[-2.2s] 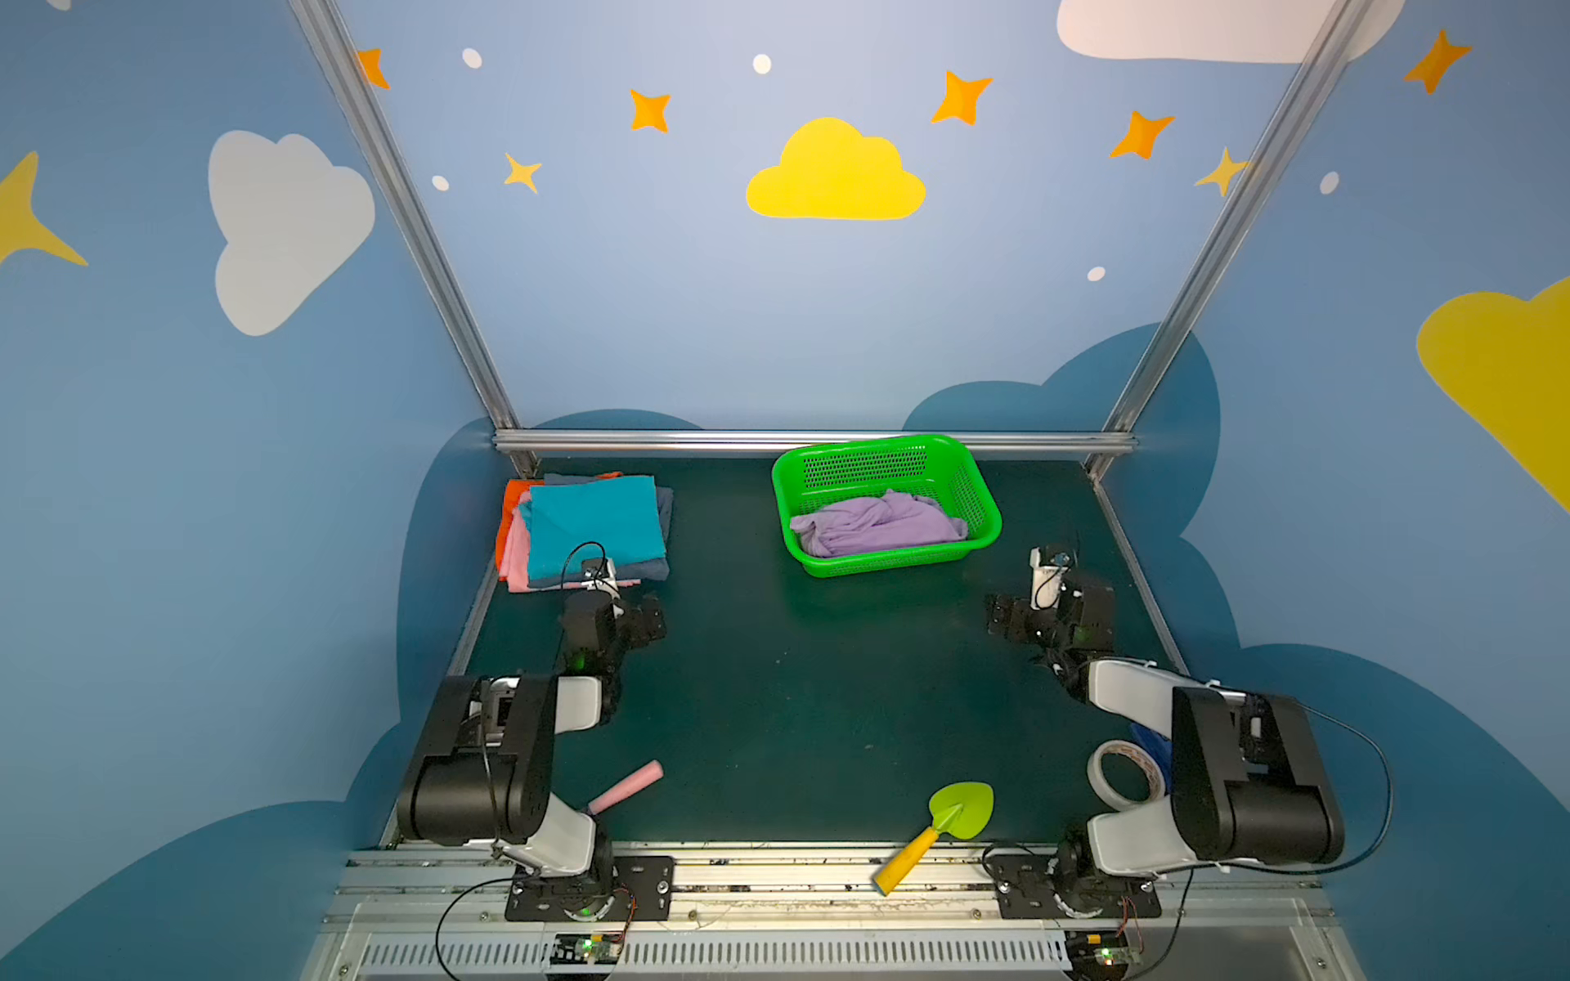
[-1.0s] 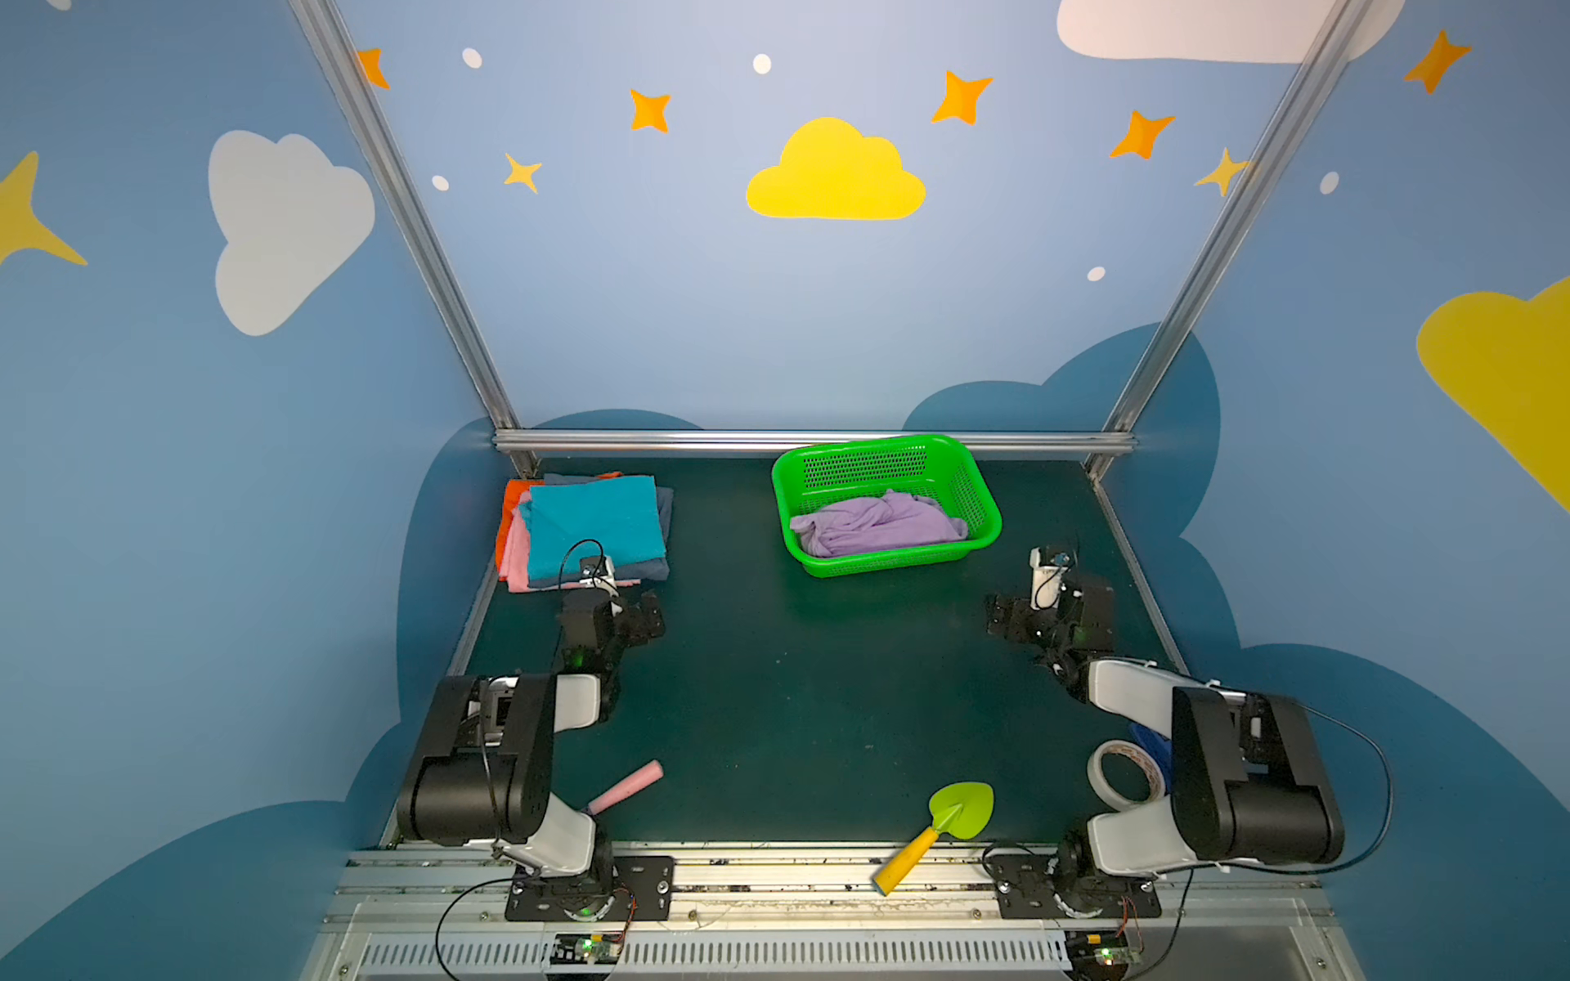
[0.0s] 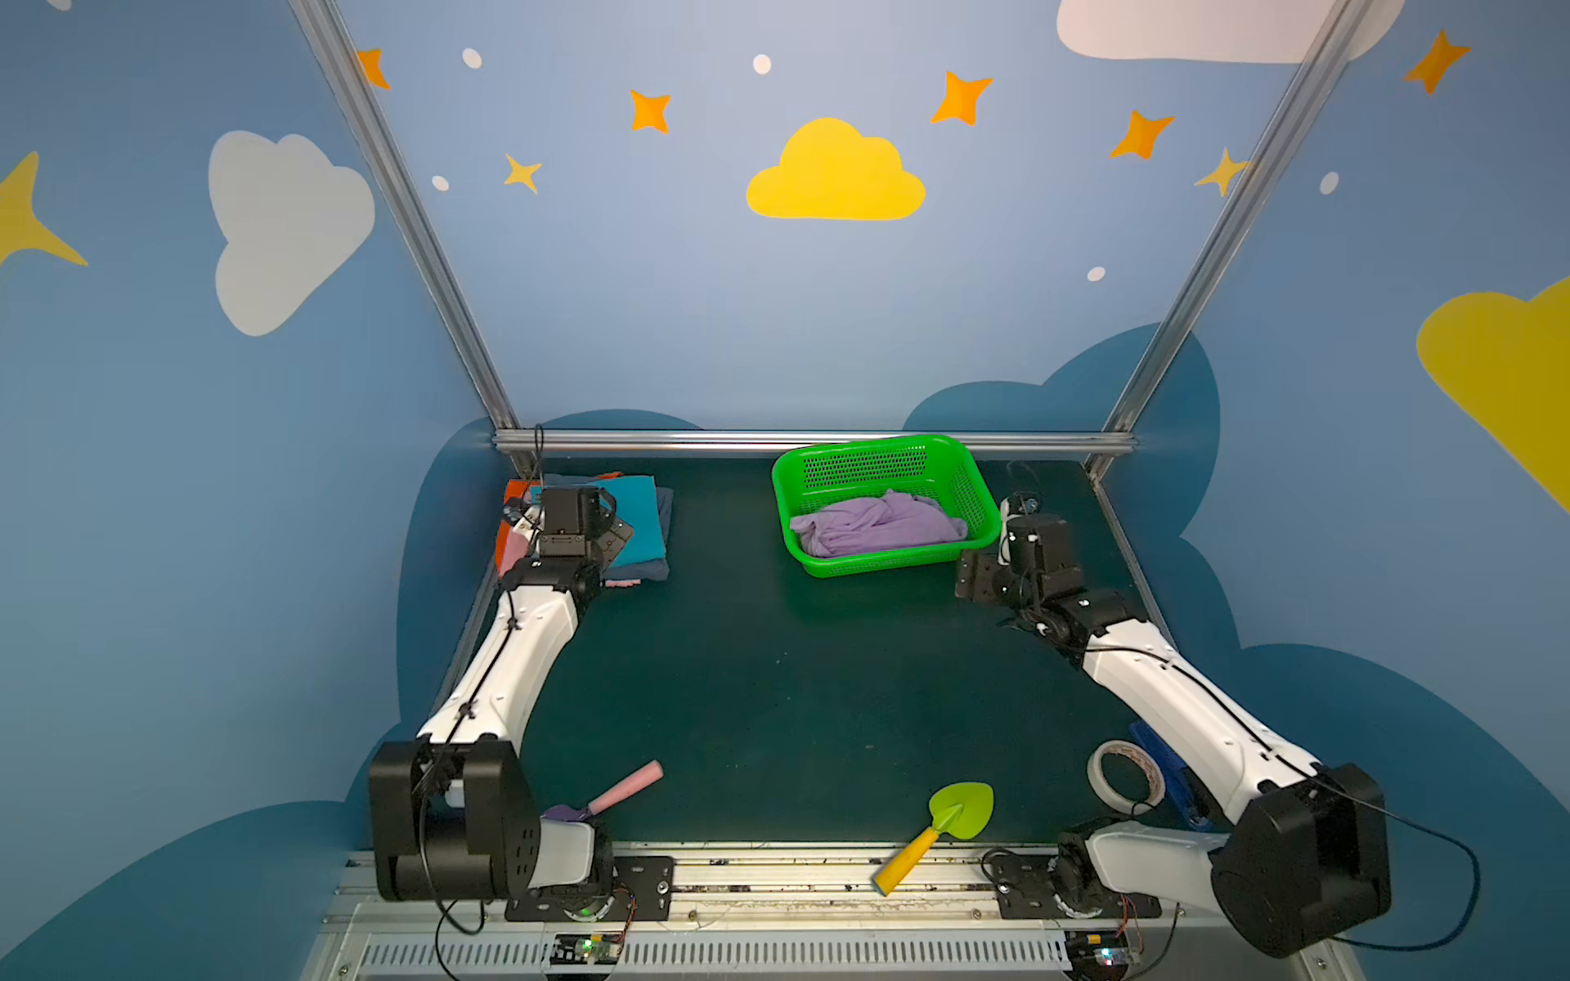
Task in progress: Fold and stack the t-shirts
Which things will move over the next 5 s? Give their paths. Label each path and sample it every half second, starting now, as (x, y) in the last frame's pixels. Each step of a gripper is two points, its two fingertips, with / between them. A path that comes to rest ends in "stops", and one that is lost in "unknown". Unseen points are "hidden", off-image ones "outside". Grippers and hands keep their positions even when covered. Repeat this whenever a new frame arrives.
purple t-shirt: (876, 522) (876, 522) (876, 522) (882, 546) (891, 582) (915, 587) (941, 589) (935, 575) (874, 555) (774, 600) (776, 624)
green plastic basket: (886, 503) (886, 503) (886, 504) (889, 526) (893, 557) (917, 559) (940, 560) stops
left gripper: (621, 522)/(618, 552) (716, 527)/(707, 557) (735, 531)/(722, 560) (721, 526)/(705, 555) (772, 532)/(754, 557) (846, 584)/(826, 604) (854, 579)/(836, 601) (806, 535)/(789, 563) (755, 529)/(740, 558) (715, 526)/(702, 554) (813, 556)/(792, 578)
right gripper: (964, 559)/(957, 594) (885, 547)/(891, 578) (820, 550)/(834, 575) (834, 588)/(851, 608) (898, 602)/(911, 626) (901, 564)/(911, 588) (922, 575)/(935, 593) (928, 562)/(940, 574) (868, 523)/(877, 534) (791, 554)/(805, 575) (892, 550)/(901, 578)

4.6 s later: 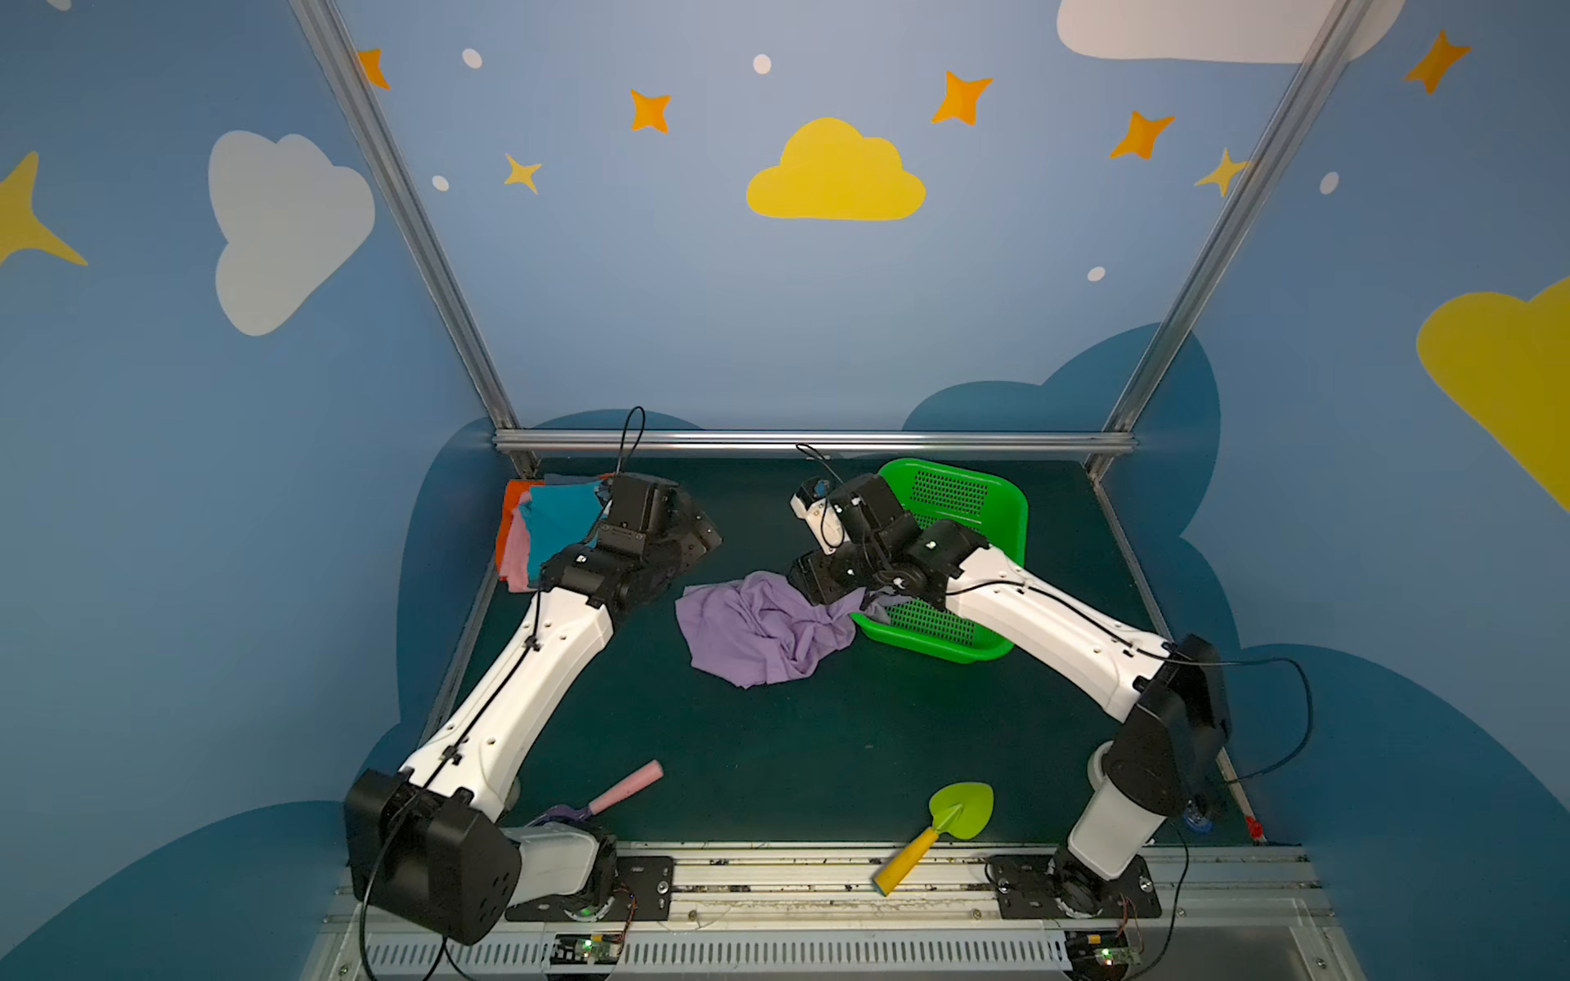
purple t-shirt: (768, 625) (778, 623) (780, 621) (776, 611) (735, 623) stops
green plastic basket: (939, 559) (939, 559) (941, 557) (942, 557) (942, 557) (978, 548) (1029, 537) (1074, 530) stops
left gripper: (716, 530)/(702, 557) (837, 562)/(814, 583) (855, 575)/(840, 585) (826, 561)/(816, 568) (748, 571)/(738, 579) (731, 576)/(721, 584) (739, 575)/(729, 582) (745, 572)/(735, 580) (753, 571)/(743, 579) stops
right gripper: (792, 576)/(809, 601) (917, 544)/(924, 572) (946, 539)/(951, 568) (937, 540)/(944, 569) (868, 538)/(879, 562) (891, 550)/(905, 566) (942, 543)/(957, 558) (984, 529)/(999, 544) (998, 520)/(1012, 536) (979, 517)/(992, 536) (954, 542)/(968, 561)

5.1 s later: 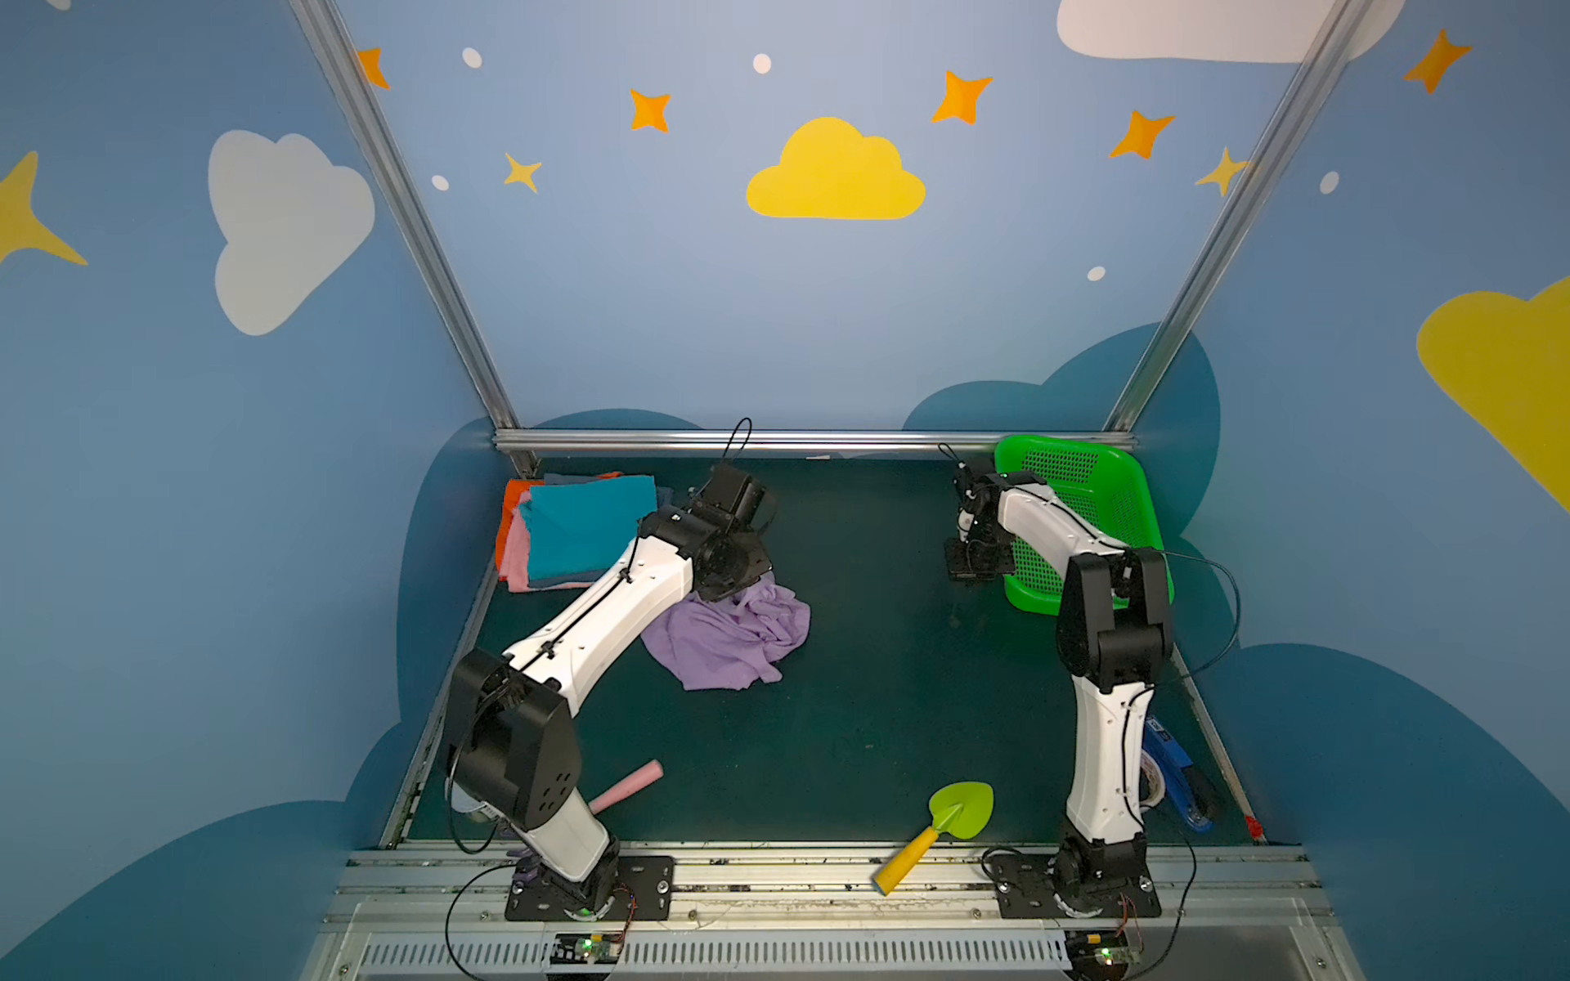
purple t-shirt: (726, 630) (726, 630) (726, 630) (726, 630) (726, 623) (776, 583) (809, 596) (827, 603) (827, 603) (826, 601) (820, 570)
green plastic basket: (1082, 522) (1094, 525) (1104, 527) stops
left gripper: (761, 576)/(751, 584) (761, 576)/(751, 584) (761, 576)/(751, 584) (762, 576)/(752, 584) (778, 549)/(768, 557) (788, 482)/(777, 494) (767, 537)/(750, 554) (800, 547)/(776, 566) (821, 555)/(796, 565) (819, 560)/(805, 565) (775, 530)/(765, 536)
right gripper: (949, 564)/(966, 579) (979, 564)/(996, 579) (991, 564)/(1008, 579) (975, 550)/(987, 569) (925, 544)/(935, 567) (896, 538)/(907, 565) (924, 541)/(933, 568) (955, 557)/(962, 580) (942, 574)/(955, 594) (938, 575)/(948, 585) (957, 477)/(964, 487)

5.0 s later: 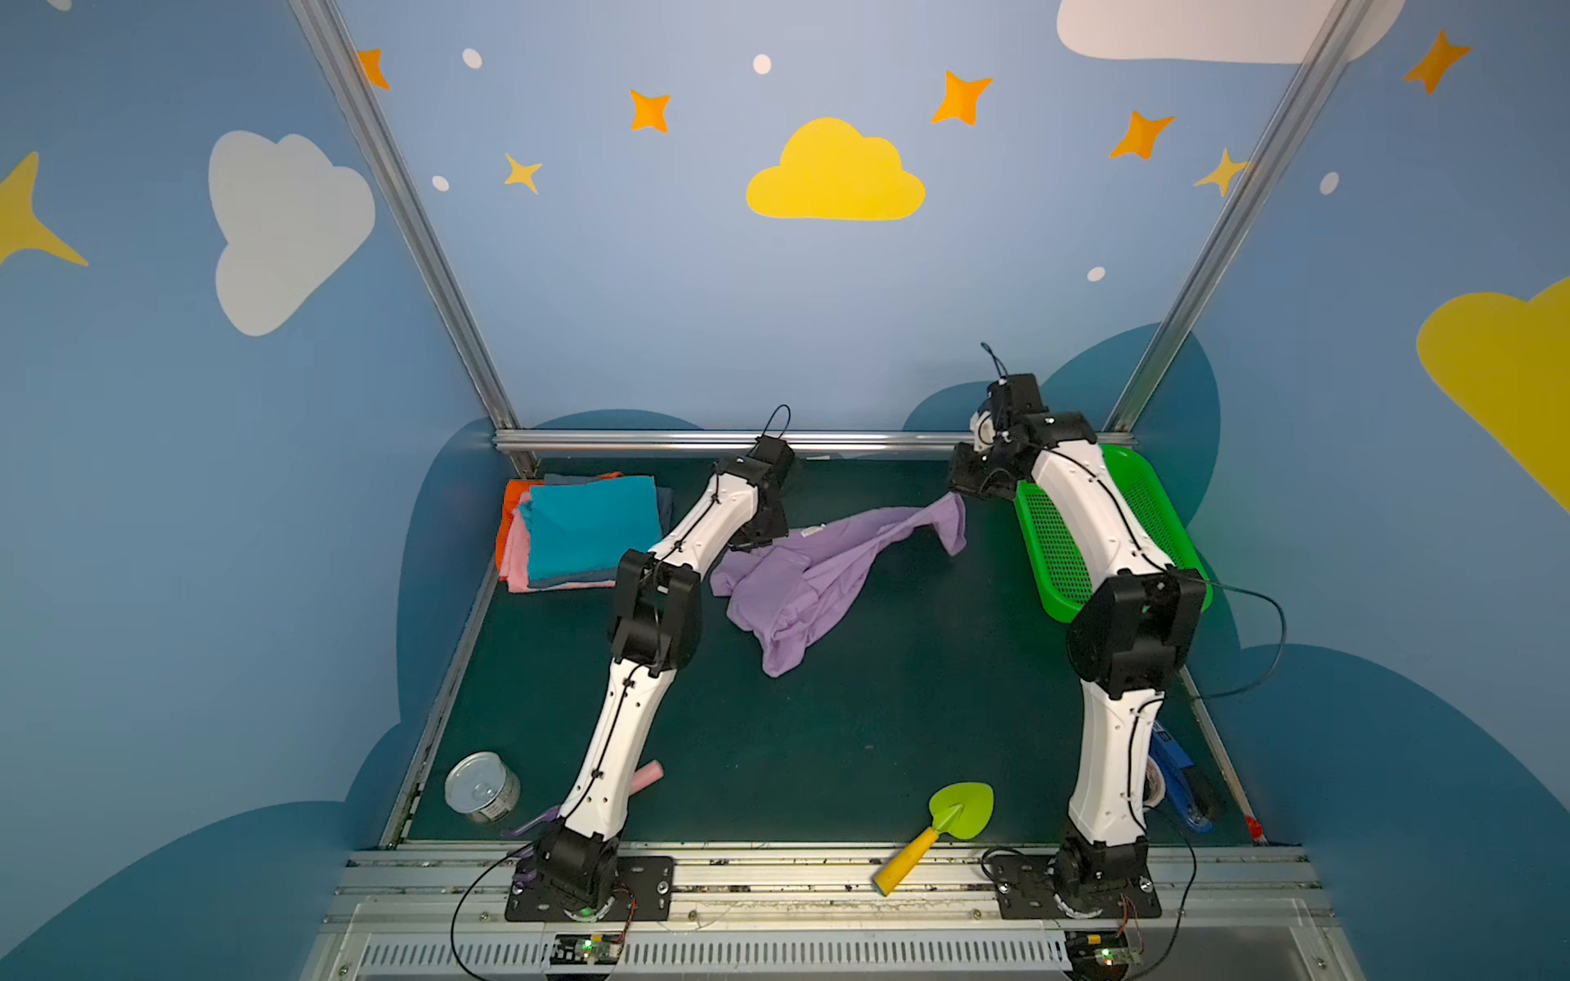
purple t-shirt: (817, 574) (868, 508) (866, 576) (824, 631) (824, 643) (829, 645) (829, 645) (827, 643) (817, 625) (795, 618) (788, 629)
left gripper: (778, 535)/(768, 540) (737, 471)/(727, 480) (711, 586)/(701, 598) (762, 600)/(740, 611) (850, 596)/(824, 603) (919, 603)/(890, 608) (949, 639)/(922, 641) (951, 662)/(932, 663) (909, 601)/(897, 605) (841, 564)/(829, 569) (771, 596)/(759, 602)
right gripper: (952, 483)/(959, 493) (1032, 395)/(1035, 407) (1000, 466)/(1007, 482) (938, 559)/(949, 582) (943, 663)/(957, 686) (989, 697)/(1000, 723) (1028, 677)/(1036, 704) (1045, 662)/(1052, 689) (1028, 650)/(1036, 677) (969, 611)/(981, 638) (887, 609)/(906, 625)

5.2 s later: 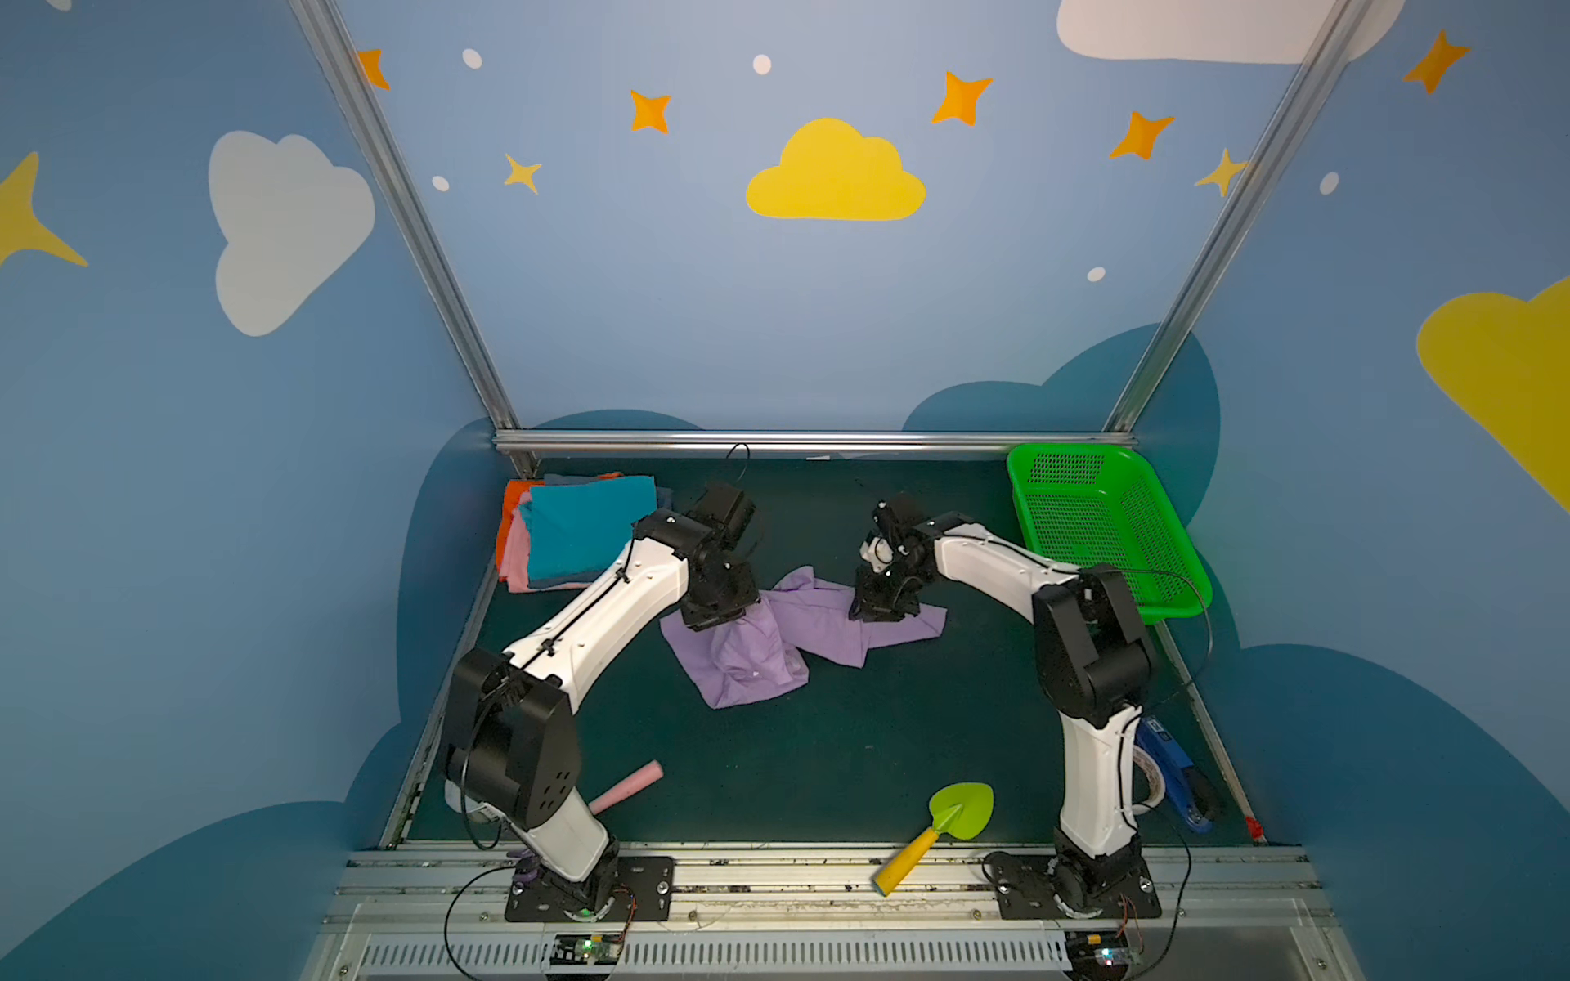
purple t-shirt: (785, 633) (785, 633) (785, 633) (787, 632) (798, 632) (800, 638) (800, 638) (800, 638) (803, 634) (801, 601) (786, 534)
left gripper: (743, 608)/(731, 616) (743, 608)/(731, 616) (743, 608)/(731, 616) (746, 614)/(731, 622) (764, 629)/(738, 639) (810, 637)/(779, 643) (854, 647)/(827, 647) (857, 661)/(838, 661) (846, 634)/(834, 637) (765, 544)/(754, 551) (581, 425)/(574, 432)
right gripper: (854, 608)/(876, 620) (846, 615)/(870, 625) (854, 609)/(875, 618) (866, 603)/(876, 609) (917, 569)/(927, 577) (925, 591)/(935, 598) (925, 591)/(935, 598) (927, 591)/(937, 598) (930, 587)/(940, 594) (977, 544)/(985, 552) (1082, 452)/(1087, 462)

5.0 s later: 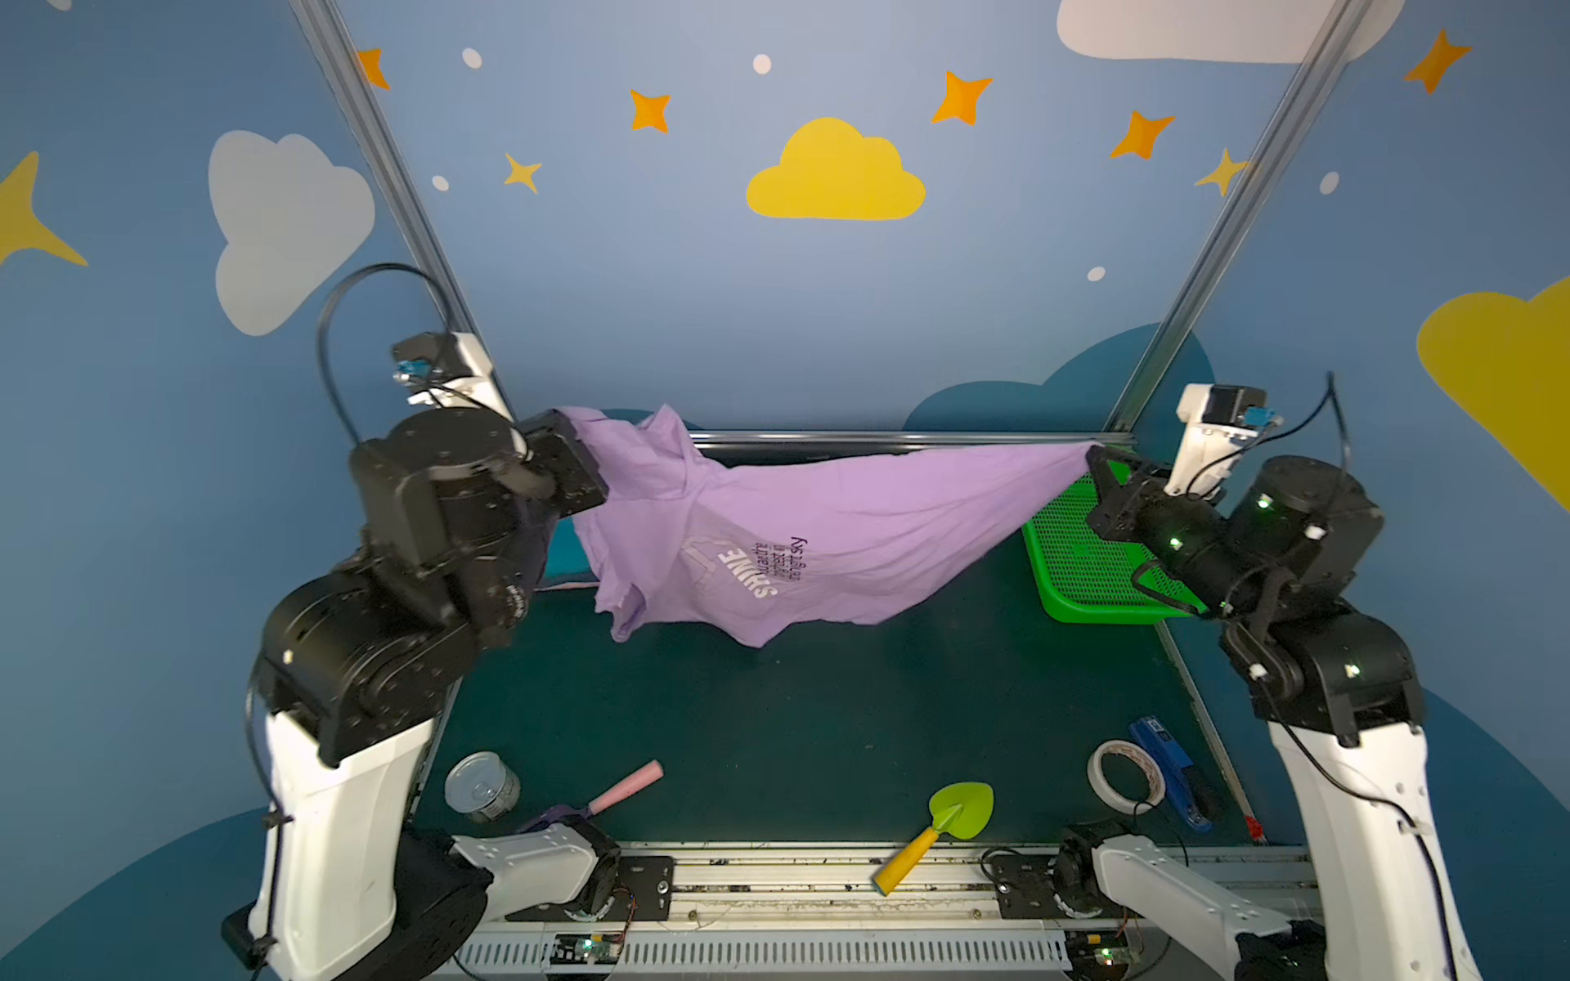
purple t-shirt: (785, 530) (797, 596) (827, 647) (827, 637) (827, 628) stops
left gripper: (569, 417)/(562, 424) (505, 373)/(498, 383) (684, 473)/(675, 481) (711, 480)/(694, 490) (738, 488)/(713, 500) (756, 519)/(732, 529) (756, 519)/(737, 527) (761, 517)/(749, 522) (772, 495)/(759, 500) (736, 543)/(718, 554) (678, 627)/(652, 645)
right gripper: (1089, 446)/(1094, 456) (1102, 459)/(1104, 468) (993, 500)/(993, 513) (950, 513)/(954, 532) (904, 532)/(912, 557) (829, 627)/(842, 649) (804, 664)/(819, 683) (813, 677)/(828, 697) (827, 688)/(842, 706) (800, 708)/(815, 727) (752, 732)/(769, 754)

